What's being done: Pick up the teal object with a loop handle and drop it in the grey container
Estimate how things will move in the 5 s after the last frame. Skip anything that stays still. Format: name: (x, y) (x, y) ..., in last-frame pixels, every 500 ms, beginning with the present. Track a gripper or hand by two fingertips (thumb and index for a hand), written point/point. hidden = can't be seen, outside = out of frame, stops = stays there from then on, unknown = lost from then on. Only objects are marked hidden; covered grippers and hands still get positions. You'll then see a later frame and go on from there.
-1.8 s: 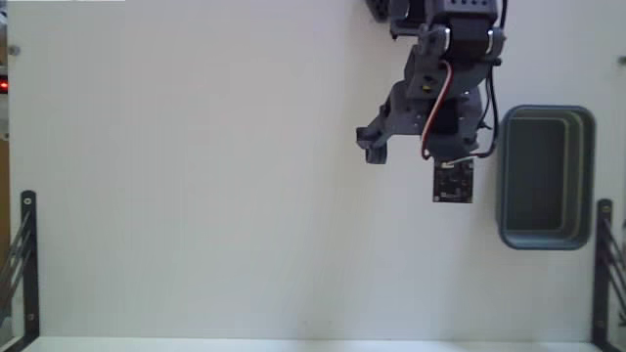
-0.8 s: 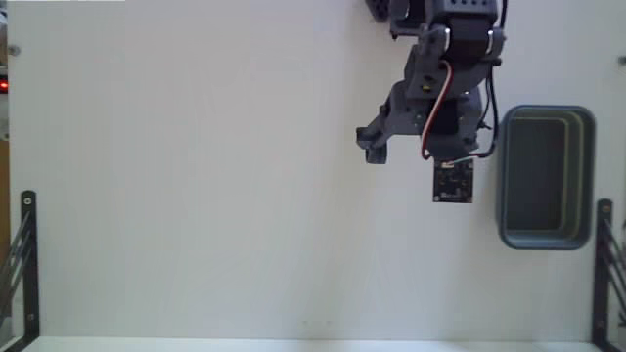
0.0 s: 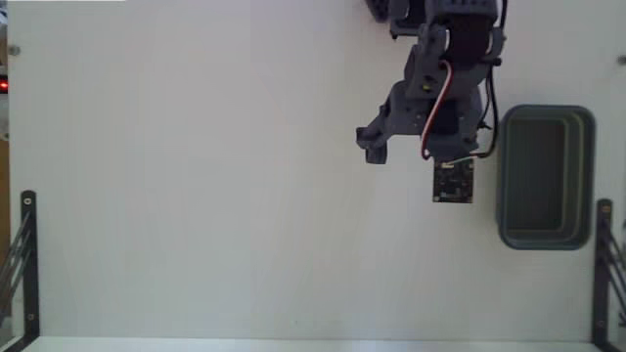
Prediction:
human hand: outside outside (313, 204)/(297, 214) (311, 210)/(293, 228) outside outside outside outside outside outside outside

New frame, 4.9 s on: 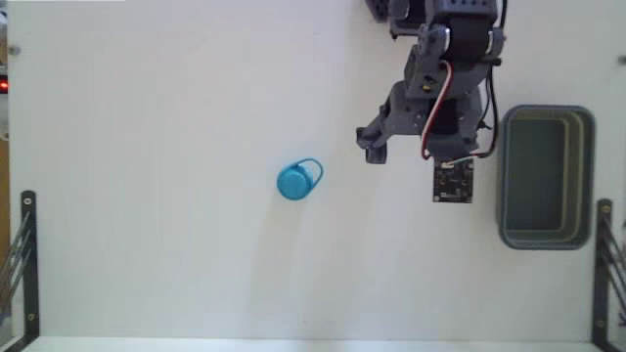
gripper: (428, 152)/(423, 71) (428, 152)/(423, 71) (428, 152)/(423, 71) (428, 152)/(423, 71) (428, 152)/(423, 71) (428, 152)/(423, 71) (428, 152)/(423, 71) (428, 152)/(423, 71) (428, 152)/(423, 71) (414, 151)/(416, 71) (377, 144)/(398, 69)

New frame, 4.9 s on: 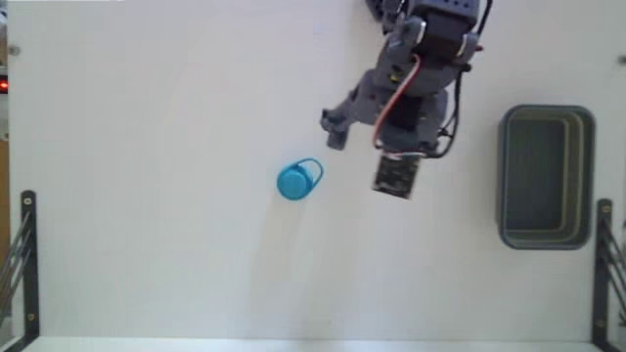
gripper: (385, 147)/(402, 70) (356, 136)/(388, 65) (353, 135)/(386, 65) (346, 132)/(383, 64) (347, 132)/(383, 64) (335, 152)/(373, 81) (321, 178)/(359, 107) (308, 201)/(347, 129) (307, 204)/(346, 132) stops

